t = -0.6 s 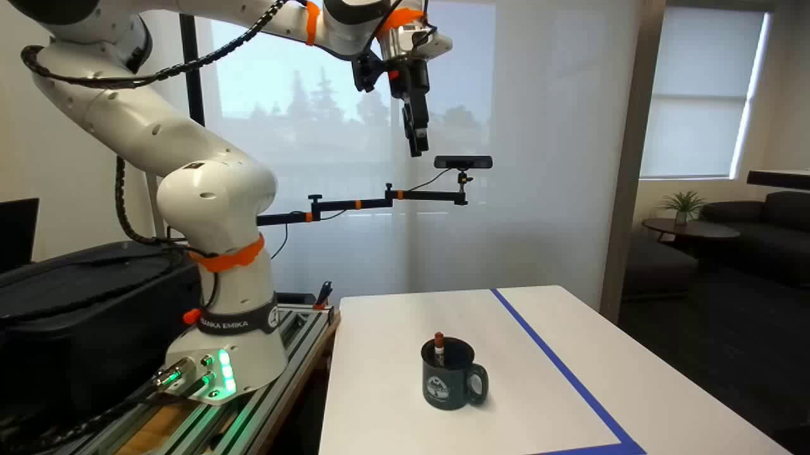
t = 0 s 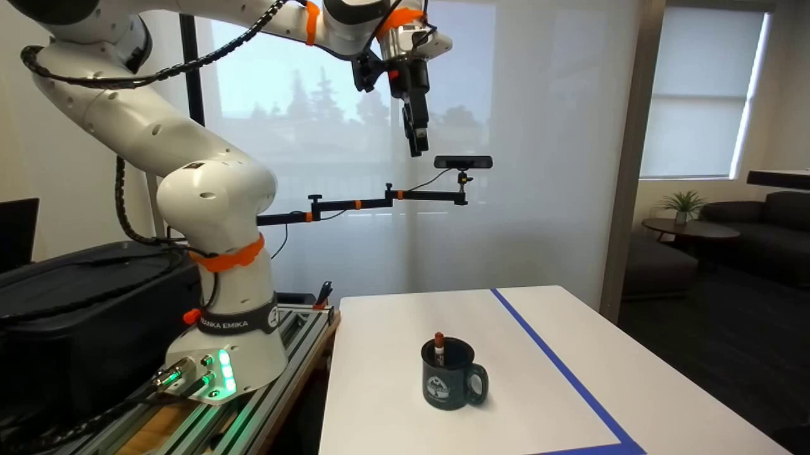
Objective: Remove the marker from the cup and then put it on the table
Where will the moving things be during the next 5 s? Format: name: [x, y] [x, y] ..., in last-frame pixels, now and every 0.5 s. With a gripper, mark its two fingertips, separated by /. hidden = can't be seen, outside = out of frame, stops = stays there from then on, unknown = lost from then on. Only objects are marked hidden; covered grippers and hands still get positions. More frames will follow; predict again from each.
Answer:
gripper: [424, 152]/[417, 157] [422, 164]/[421, 168] [435, 209]/[446, 207] [444, 248]/[465, 242] [439, 284]/[465, 276] [419, 310]/[449, 302] [419, 326]/[448, 316] [428, 336]/[454, 323] [433, 343]/[459, 329] [430, 350]/[456, 336] [430, 355]/[450, 344]

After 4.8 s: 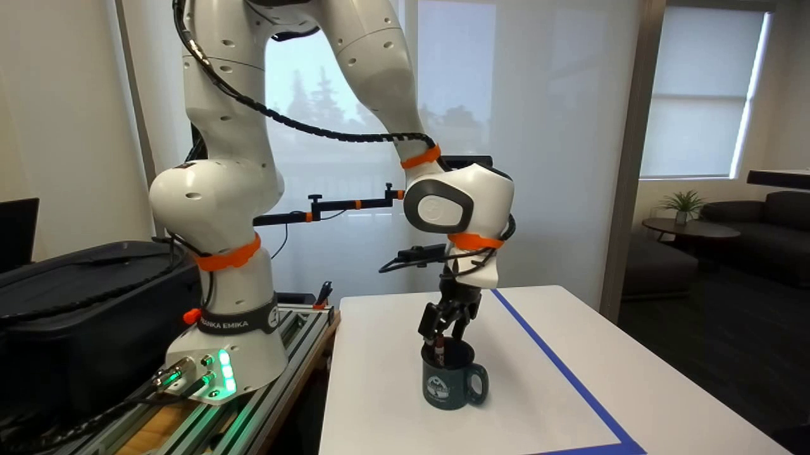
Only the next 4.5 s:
red and white marker: [440, 361] [442, 352] [443, 343] [455, 328] [486, 300] [510, 283] [505, 315] [500, 347] [496, 371] [491, 384]
gripper: [429, 353]/[455, 339] [433, 355]/[445, 349] [439, 346]/[444, 343] [443, 308]/[448, 306] [477, 258]/[480, 255] [506, 276]/[506, 272] [506, 311]/[504, 307] [507, 328]/[506, 323] [506, 341]/[505, 325] [480, 318]/[484, 307]

